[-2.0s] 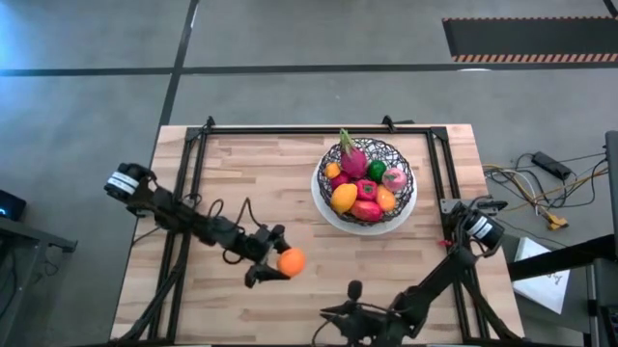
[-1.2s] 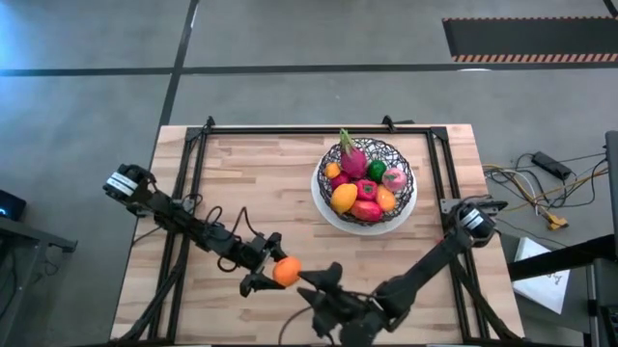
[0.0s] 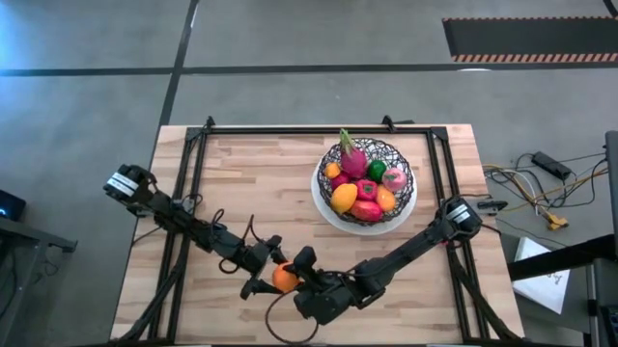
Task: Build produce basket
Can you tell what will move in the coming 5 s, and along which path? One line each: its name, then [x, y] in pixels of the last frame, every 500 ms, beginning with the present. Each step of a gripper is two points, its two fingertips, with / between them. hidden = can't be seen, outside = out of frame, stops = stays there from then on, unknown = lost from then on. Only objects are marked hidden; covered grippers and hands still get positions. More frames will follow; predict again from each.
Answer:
large round orange: [286, 277] [311, 290] [351, 250] [379, 200] [382, 193] [379, 196] [378, 195] [379, 185] [378, 177] [378, 178] hidden
robot's left gripper: [295, 270]/[285, 290] [298, 253]/[289, 279] [291, 228]/[292, 252] [300, 240]/[302, 262] stops
robot's right gripper: [290, 281]/[286, 268] [311, 297]/[308, 281] [348, 269]/[352, 253] [380, 200]/[390, 193] [377, 194]/[391, 187] [383, 185]/[397, 178] [375, 217]/[379, 210] [376, 189]/[377, 187] [380, 169]/[381, 168] [377, 166]/[378, 165] [376, 196]/[377, 195]

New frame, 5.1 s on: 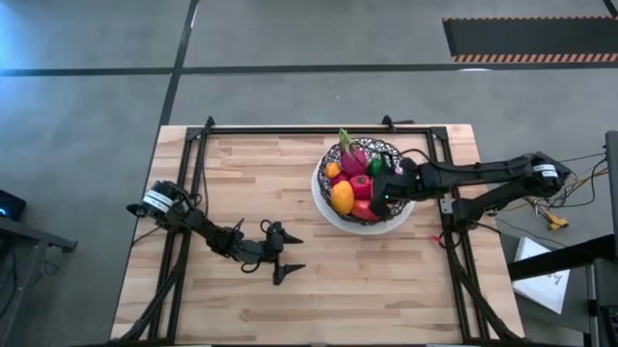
robot's left gripper: [304, 243]/[306, 265] [304, 243]/[306, 265] [304, 243]/[306, 265] [304, 243]/[306, 265] [304, 243]/[306, 265] [304, 243]/[306, 265] [298, 241]/[302, 265] [278, 230]/[283, 256] [278, 230]/[283, 255] [282, 216]/[284, 237] [256, 189]/[256, 196]
robot's right gripper: [378, 190]/[379, 189] [384, 174]/[385, 173] [377, 187]/[378, 186] [382, 190]/[383, 189] [382, 181]/[383, 180] [392, 173]/[393, 173] [367, 194]/[368, 193] [349, 272]/[349, 271] [380, 221]/[380, 221] [396, 227]/[396, 227] [396, 229]/[396, 229]

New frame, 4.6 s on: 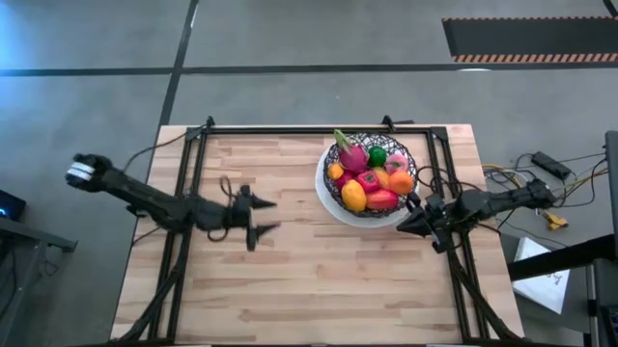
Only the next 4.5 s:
robot's left gripper: [277, 206]/[280, 224] [252, 187]/[253, 191] [243, 196]/[242, 196] [244, 199]/[244, 199] [245, 200]/[245, 200] stops

